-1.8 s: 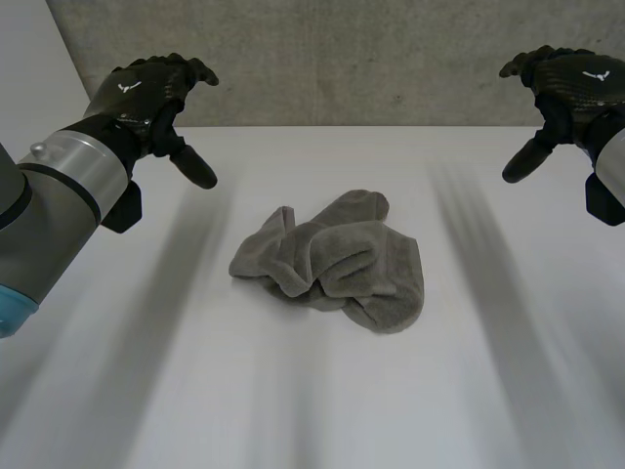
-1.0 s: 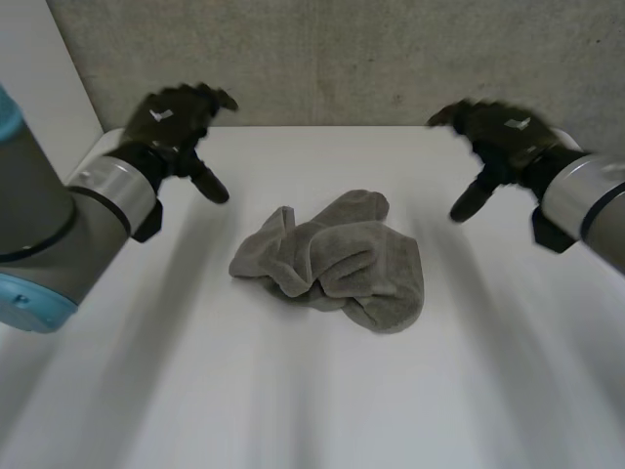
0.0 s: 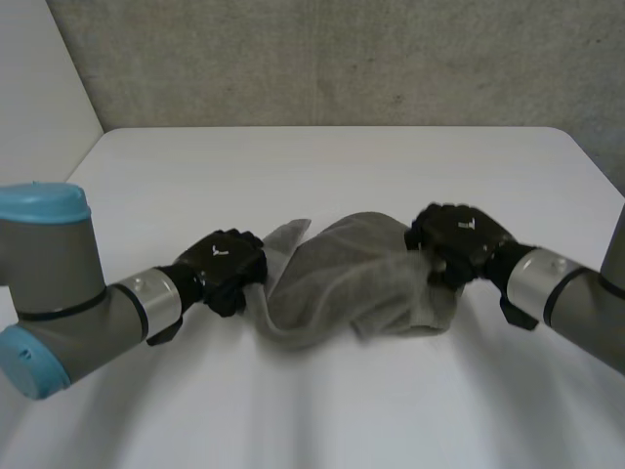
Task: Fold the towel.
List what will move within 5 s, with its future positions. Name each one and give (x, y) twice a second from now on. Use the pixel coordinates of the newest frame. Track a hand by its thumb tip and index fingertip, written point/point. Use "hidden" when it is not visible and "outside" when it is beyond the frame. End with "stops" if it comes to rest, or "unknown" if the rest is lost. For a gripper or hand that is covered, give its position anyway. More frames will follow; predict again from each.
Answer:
gray towel: (350, 278) (342, 294) (342, 294) (342, 293) (345, 291) (345, 269) (320, 208) (296, 192) (307, 255) stops
left robot hand: (241, 303)/(262, 274) (248, 331)/(284, 282) (240, 377)/(294, 325) (251, 353)/(277, 331) (243, 331)/(264, 312) (230, 270)/(249, 249) (203, 186)/(222, 159) (190, 217)/(209, 188) (210, 315)/(223, 286) (197, 316)/(206, 287) (172, 297)/(184, 269)
right robot hand: (435, 278)/(410, 244) (436, 337)/(403, 274) (436, 341)/(403, 276) (436, 330)/(408, 279) (441, 325)/(416, 284) (442, 266)/(420, 235) (444, 171)/(422, 143) (449, 200)/(425, 169) (449, 288)/(428, 259) (465, 278)/(447, 251) (479, 282)/(459, 256)

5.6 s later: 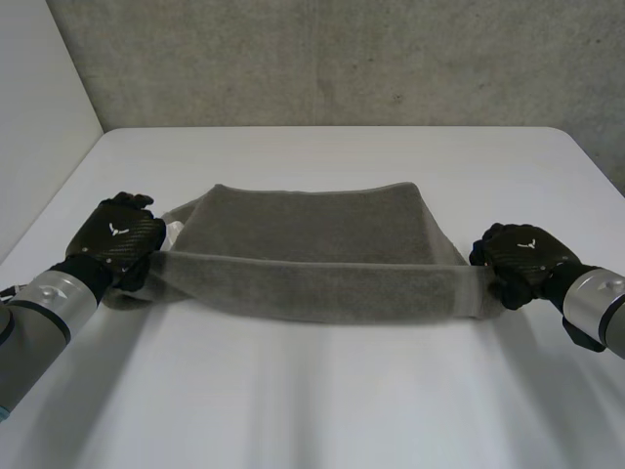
gray towel: (310, 256) (311, 244) (308, 178) (335, 211) (358, 225) (360, 242) (359, 247) (359, 246) (356, 252) stops
left robot hand: (142, 274)/(156, 247) (146, 254)/(162, 229) (166, 114)/(182, 91) (178, 185)/(196, 161) (163, 215)/(180, 193) (166, 217)/(184, 194) (192, 212)/(212, 187) (200, 204)/(226, 162) (197, 198)/(233, 126) (198, 269)/(233, 197) (197, 279)/(225, 211)
right robot hand: (495, 287)/(475, 261) (510, 243)/(488, 216) (485, 77)/(469, 45) (506, 157)/(488, 129) (558, 181)/(541, 153) (556, 195)/(538, 167) (523, 200)/(510, 175) (518, 204)/(504, 159) (523, 218)/(501, 141) (516, 295)/(487, 218) (515, 310)/(495, 262)

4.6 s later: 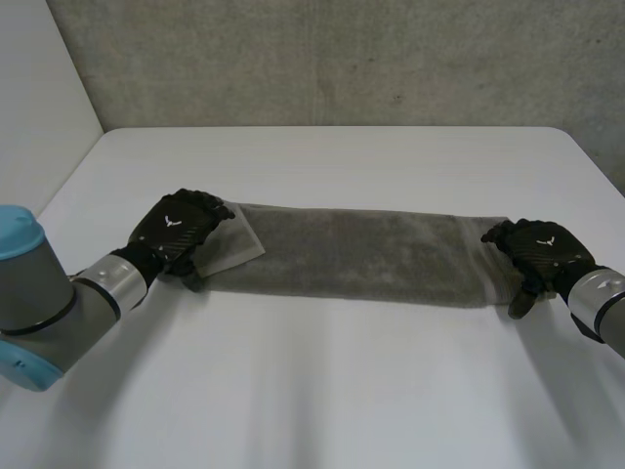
gray towel: (355, 253) (355, 253) (349, 249) (349, 256) (350, 256) (373, 256) (377, 263) (380, 278) (399, 275) (411, 292) (347, 292)
left robot hand: (198, 287)/(232, 216) (197, 277)/(224, 210) (141, 229)/(164, 163) (140, 239)/(161, 172) (183, 244)/(200, 207) (198, 280)/(218, 244) (189, 281)/(208, 248) (169, 301)/(188, 269) (161, 325)/(200, 257) (167, 280)/(196, 196) (180, 274)/(209, 188)
right robot hand: (515, 314)/(483, 238) (516, 309)/(498, 268) (530, 294)/(514, 268) (527, 297)/(511, 273) (527, 297)/(510, 273) (550, 295)/(530, 270) (555, 296)/(536, 271) (578, 302)/(560, 278) (621, 299)/(606, 273) (550, 224)/(529, 198) (284, 269)/(255, 232)

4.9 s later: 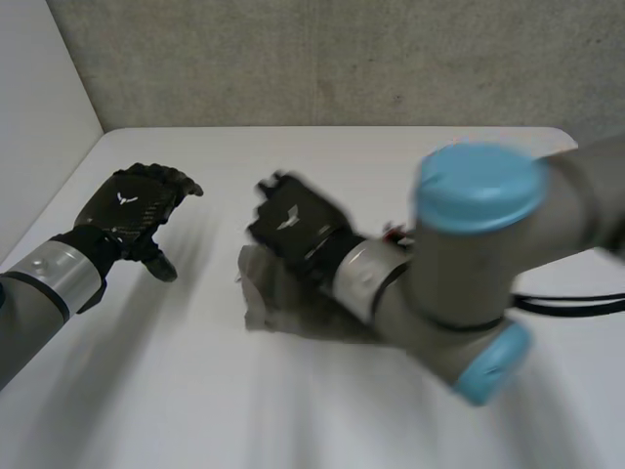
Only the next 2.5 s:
gray towel: (349, 291) (342, 294) (342, 295) (338, 290) (337, 296) (344, 296)
left robot hand: (172, 278)/(201, 192) (211, 260)/(239, 169) (293, 304)/(323, 218) (272, 266)/(291, 187) (247, 290)/(268, 208) (248, 305)/(270, 220)
right robot hand: (278, 262)/(253, 233) (309, 296)/(266, 230) (399, 344)/(357, 267) (435, 373)/(394, 292) (441, 362)/(403, 296) (451, 354)/(419, 295)

